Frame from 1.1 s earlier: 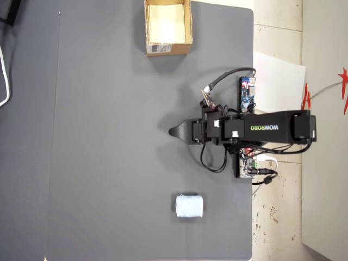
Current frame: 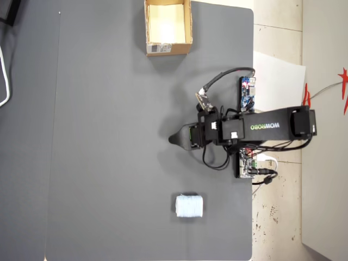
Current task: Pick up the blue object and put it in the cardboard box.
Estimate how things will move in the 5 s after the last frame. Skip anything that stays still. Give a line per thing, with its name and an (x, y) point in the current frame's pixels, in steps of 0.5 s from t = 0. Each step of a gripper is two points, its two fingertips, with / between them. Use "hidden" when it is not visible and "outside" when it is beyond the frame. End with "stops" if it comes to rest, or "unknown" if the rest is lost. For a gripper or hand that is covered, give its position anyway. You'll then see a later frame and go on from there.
light blue thread spool: (189, 206) (189, 206) (189, 206) (189, 206) (189, 206) (189, 205) (189, 204) hidden (170, 179) (163, 91) (158, 21)
black robot gripper: (169, 140)/(172, 139) (173, 154)/(177, 152) (169, 171)/(176, 167) (180, 197)/(186, 187) (188, 213)/(193, 196) (190, 218)/(193, 197) (188, 216)/(191, 197) (181, 204)/(186, 191) (162, 187)/(173, 177) (158, 87)/(165, 93) (156, 7)/(159, 26)

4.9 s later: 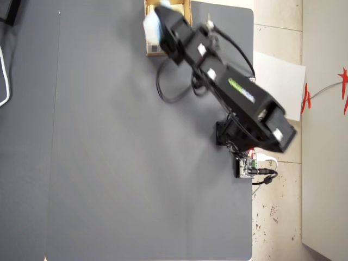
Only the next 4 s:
light blue thread spool: (158, 21) (160, 18) (163, 16) stops
black robot gripper: (156, 8)/(159, 26) (157, 5)/(160, 24) (158, 1)/(160, 22) (154, 25)/(157, 43) (156, 88)/(159, 94) (161, 118)/(164, 119) (169, 127)/(171, 127) stops

